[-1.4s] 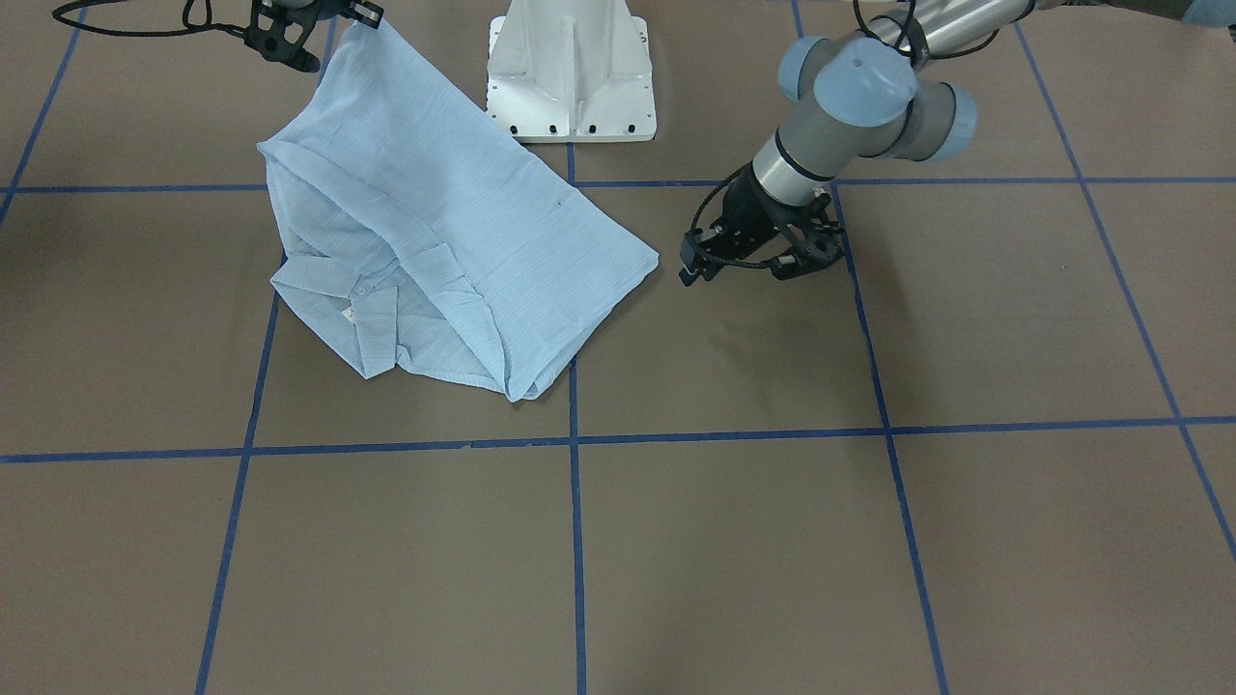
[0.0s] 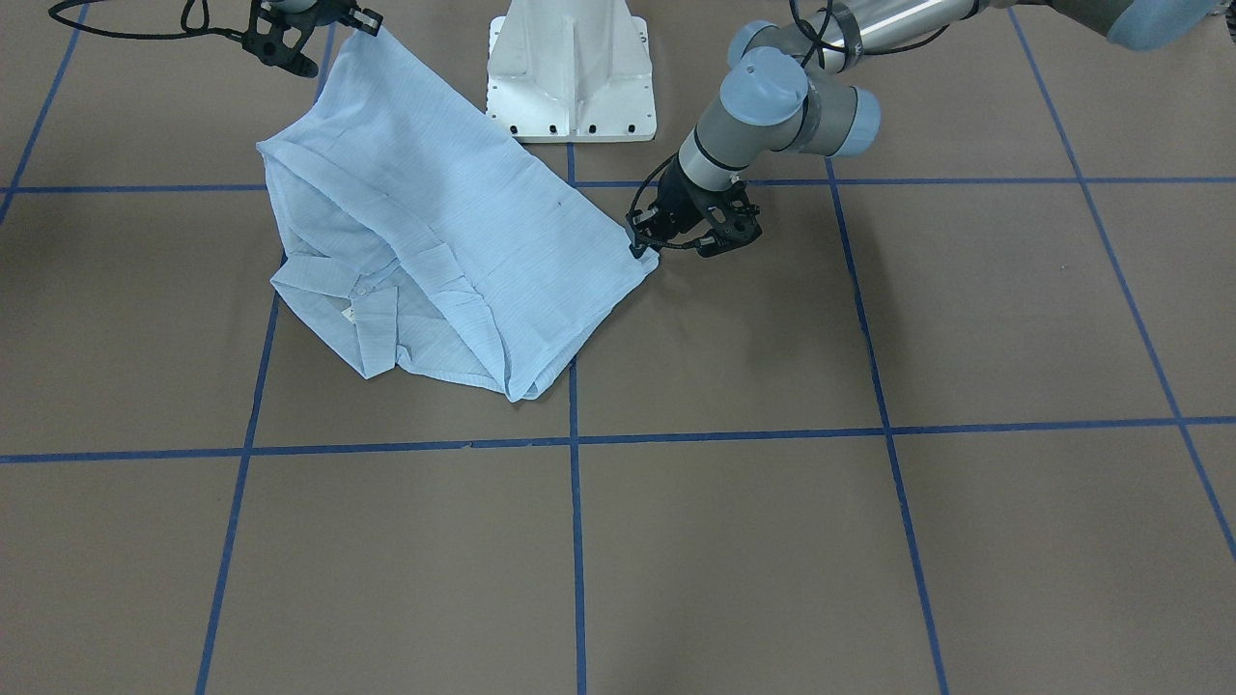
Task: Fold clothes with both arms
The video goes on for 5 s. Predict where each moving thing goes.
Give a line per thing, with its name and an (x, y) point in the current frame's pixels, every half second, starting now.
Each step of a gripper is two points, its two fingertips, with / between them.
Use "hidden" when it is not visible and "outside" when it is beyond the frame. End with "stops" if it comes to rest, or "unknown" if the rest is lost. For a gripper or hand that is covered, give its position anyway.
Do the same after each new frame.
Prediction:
light blue shirt: (429, 239) (450, 257) (472, 275) (495, 299) (537, 366) (543, 380) stops
robot's left gripper: (651, 249)/(632, 254) (641, 254)/(641, 254) (656, 278)/(655, 278) (676, 372)/(676, 372) (678, 509)/(677, 509) (681, 542)/(675, 544) (759, 506)/(731, 512) (799, 502)/(770, 510) (795, 487)/(767, 492) (772, 470)/(744, 473) (769, 468)/(741, 471)
robot's right gripper: (365, 26)/(364, 26) (365, 27)/(364, 27) (376, 37)/(350, 24) (393, 57)/(339, 29) (428, 125)/(377, 98) (460, 212)/(411, 188) (491, 246)/(435, 229) (503, 211)/(440, 217) (512, 206)/(453, 215) (512, 210)/(456, 219) (481, 208)/(424, 217)

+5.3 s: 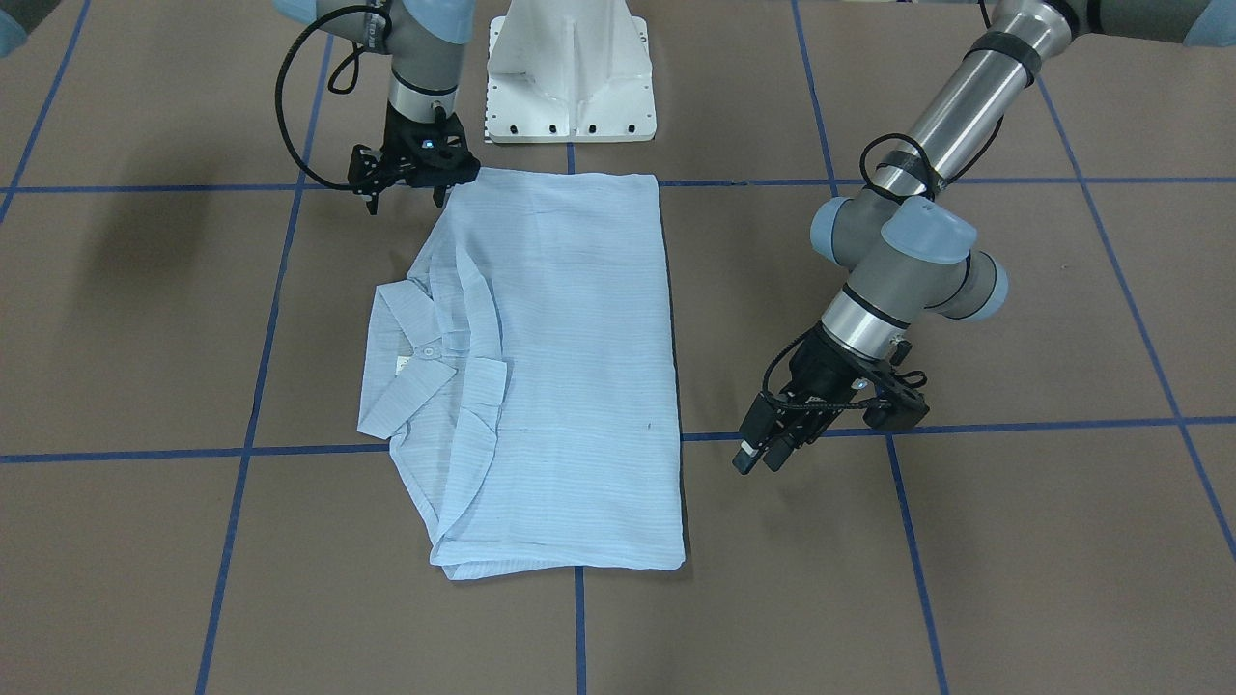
robot's left gripper: (768, 467)/(739, 469) (763, 463)/(735, 464) (771, 437)/(743, 436) (774, 426)/(746, 424) (773, 425)/(746, 424) (775, 426)/(747, 424) (775, 426)/(747, 424) (774, 425)/(746, 424) stops
robot's right gripper: (435, 205)/(375, 213) (409, 196)/(347, 202) (456, 213)/(393, 219) (466, 254)/(403, 260) (448, 273)/(383, 280) (385, 253)/(315, 259) (419, 265)/(348, 274) (469, 299)/(399, 307) (485, 324)/(418, 333) (479, 326)/(413, 335) (451, 328)/(385, 337)

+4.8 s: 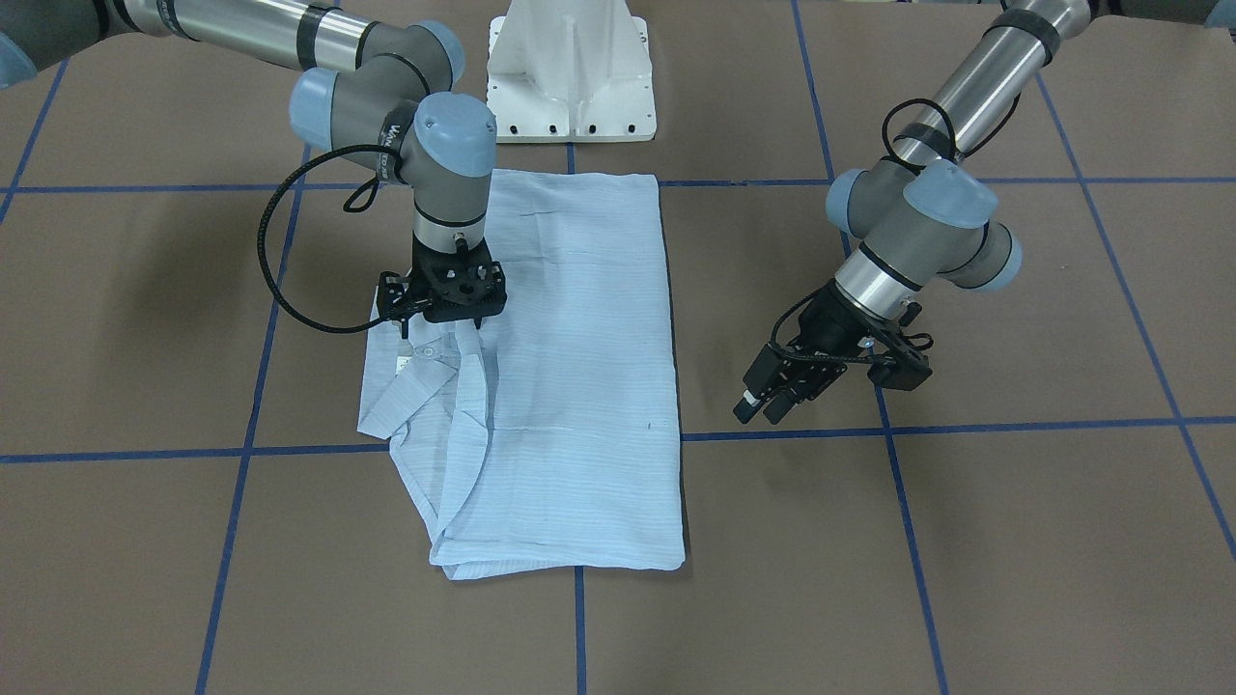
robot's left gripper: (767, 420)/(739, 419) (765, 419)/(737, 417) (760, 414)/(733, 412) (769, 376)/(743, 371) (773, 369)/(747, 364) (774, 370)/(748, 364) (774, 377)/(748, 371) (777, 377)/(752, 372) stops
robot's right gripper: (472, 326)/(406, 335) (397, 321)/(327, 332) (369, 297)/(296, 306) (454, 239)/(390, 227) (502, 189)/(461, 161) (512, 179)/(483, 146) (511, 200)/(487, 167) (500, 206)/(478, 174) (494, 203)/(472, 172) stops

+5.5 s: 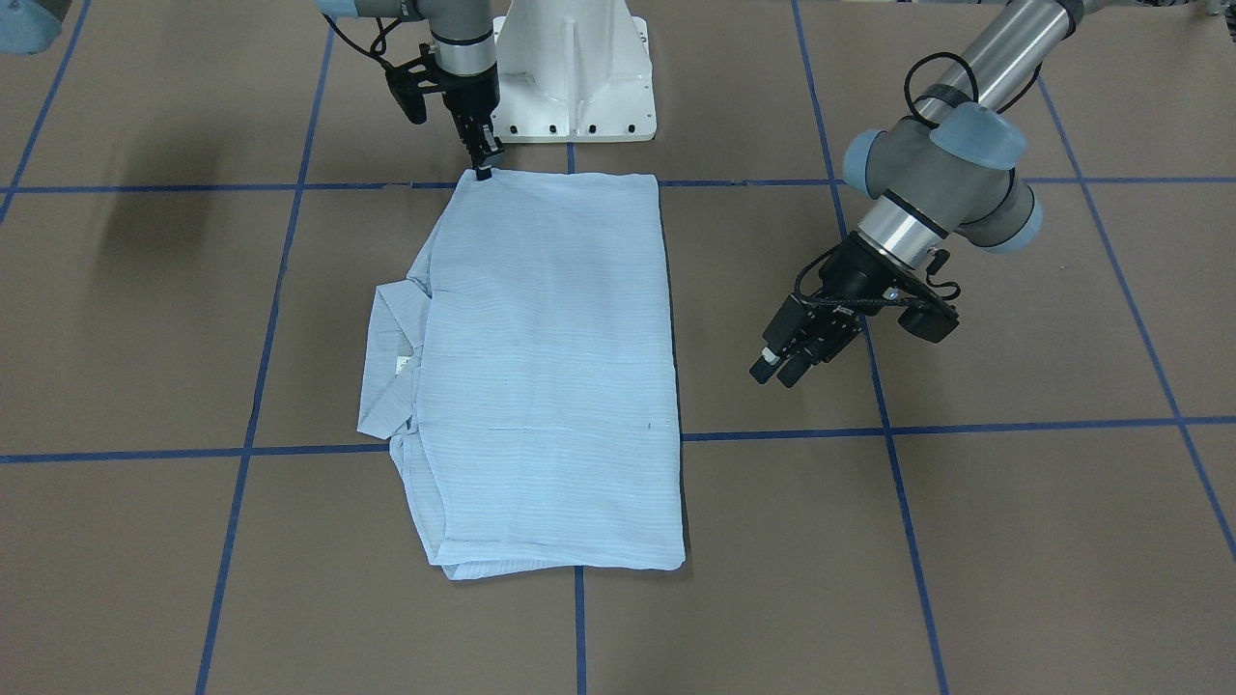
robot's left gripper: (781, 384)/(756, 379) (766, 375)/(742, 371) (736, 282)/(716, 278) (707, 195)/(690, 195) (651, 183)/(633, 186) (649, 183)/(629, 186) (663, 184)/(642, 189) (659, 181)/(640, 186) (658, 181)/(639, 186) (647, 183)/(646, 183) (640, 174)/(640, 174)

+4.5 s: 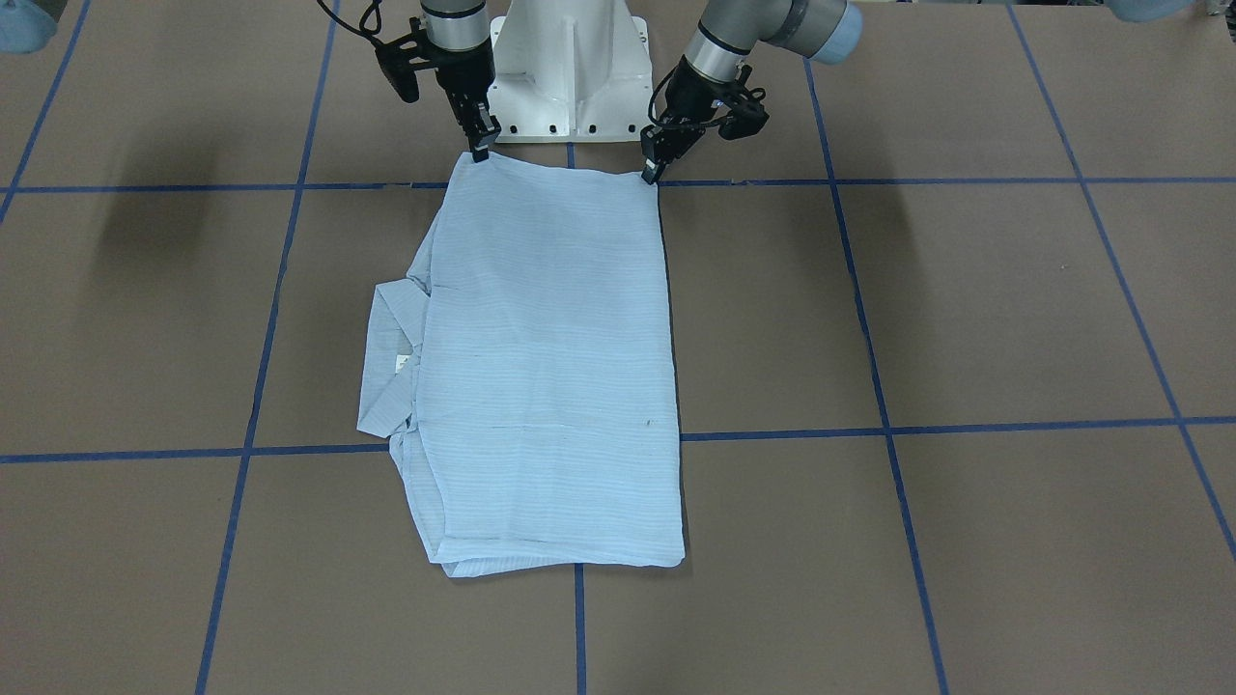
light blue shirt: (541, 373) (539, 369) (537, 365) (536, 393) (535, 421) (536, 442) (537, 452) stops
robot's left gripper: (647, 183)/(646, 184) (640, 175)/(640, 175) (626, 156)/(626, 156) (632, 227)/(632, 227) (647, 347)/(647, 348) (639, 464)/(639, 464) (666, 522)/(666, 522) (684, 539)/(684, 539) (721, 548)/(692, 562) (840, 526)/(782, 537) (1084, 493)/(1014, 483)
robot's right gripper: (480, 161)/(480, 161) (480, 160)/(480, 160) (461, 155)/(461, 155) (448, 205)/(448, 204) (431, 332)/(431, 332) (444, 487)/(444, 486) (451, 553)/(451, 552) (453, 569)/(452, 568) (448, 586)/(411, 545) (334, 591)/(274, 551) (54, 584)/outside

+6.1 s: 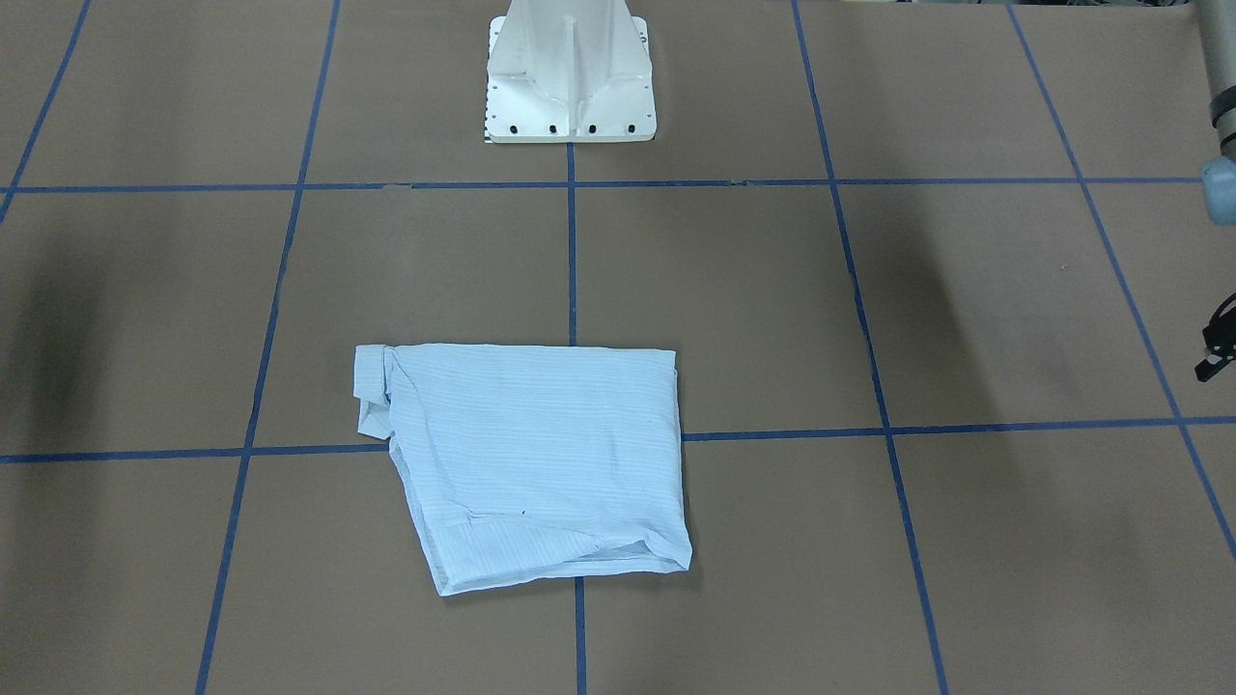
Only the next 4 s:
robot's left gripper: outside/(1197, 378) outside/(1220, 359) outside/(1220, 351) outside/(1219, 350) outside/(1219, 350) outside/(1220, 351) outside/(1220, 349) outside/(1220, 340) outside

